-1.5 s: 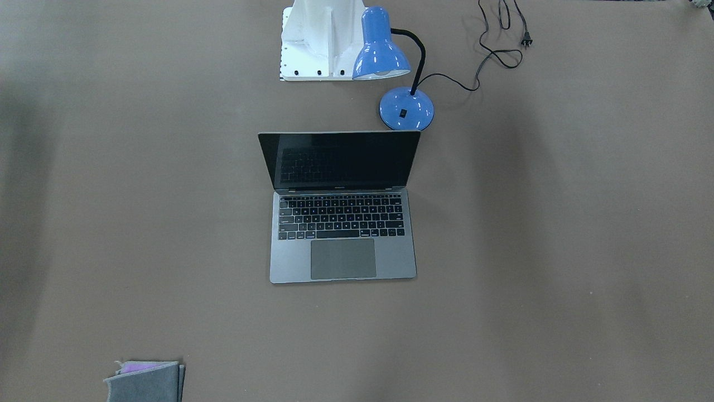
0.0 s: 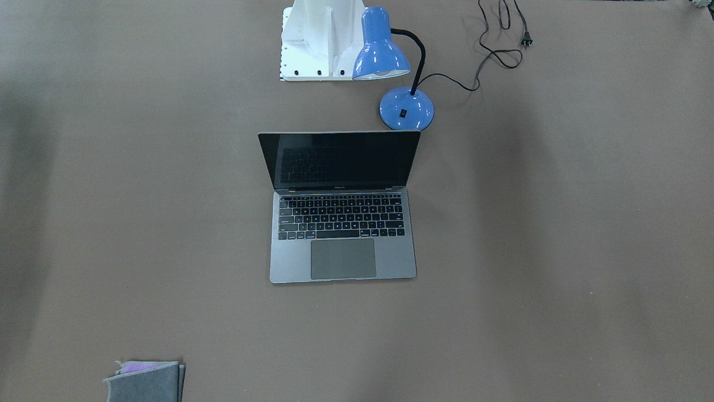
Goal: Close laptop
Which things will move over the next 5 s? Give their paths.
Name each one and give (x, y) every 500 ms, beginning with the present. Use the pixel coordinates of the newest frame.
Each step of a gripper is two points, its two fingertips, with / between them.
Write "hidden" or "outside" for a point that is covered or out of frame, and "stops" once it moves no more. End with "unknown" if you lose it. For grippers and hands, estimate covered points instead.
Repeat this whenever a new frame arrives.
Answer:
robot's left gripper: outside outside outside (689, 191)/(650, 191) (568, 161)/(531, 161) (490, 145)/(477, 145) (440, 129)/(440, 129) (410, 120)/(410, 120) (391, 117)/(391, 117) stops
robot's right gripper: outside outside outside (17, 220)/outside (100, 184)/(69, 187) (154, 141)/(154, 141) (203, 104)/(203, 104) (248, 90)/(248, 90) (259, 92)/(259, 92) (265, 98)/(265, 98) (280, 111)/(280, 111)

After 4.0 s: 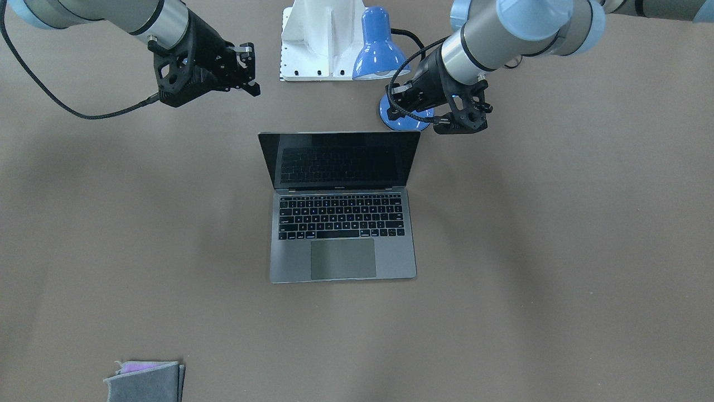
gray laptop: (341, 205) (341, 205) (341, 205) (341, 207) (341, 211) (341, 215) (342, 221) (342, 227) (342, 234) stops
robot's left gripper: (390, 117)/(390, 117) (386, 116)/(386, 116) (385, 116)/(385, 116) (385, 119)/(385, 119) (379, 131)/(379, 131) (376, 145)/(376, 145) (375, 155)/(375, 155) (371, 173)/(371, 173) (371, 211)/(371, 211) (372, 235)/(372, 235) (381, 261)/(381, 261)
robot's right gripper: (259, 92)/(259, 92) (266, 98)/(266, 98) (280, 112)/(280, 112) (287, 131)/(287, 131) (289, 136)/(289, 136) (288, 144)/(288, 144) (296, 170)/(296, 170) (299, 192)/(299, 192) (302, 224)/(302, 224) (303, 256)/(303, 256) (303, 262)/(303, 262)

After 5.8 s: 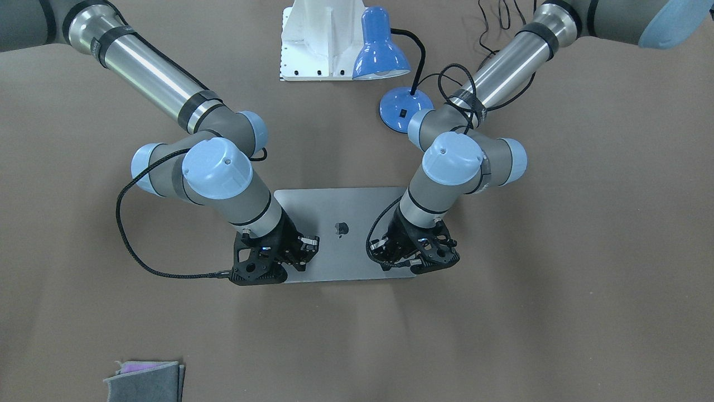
robot's left gripper: (384, 267)/(384, 267) (389, 264)/(388, 264) (474, 241)/(451, 248) (625, 196)/(580, 207) outside/(683, 188) outside outside outside outside stops
robot's right gripper: (303, 267)/(303, 267) (277, 273)/(261, 274) (166, 268)/(117, 267) (47, 250)/outside outside outside outside outside stops

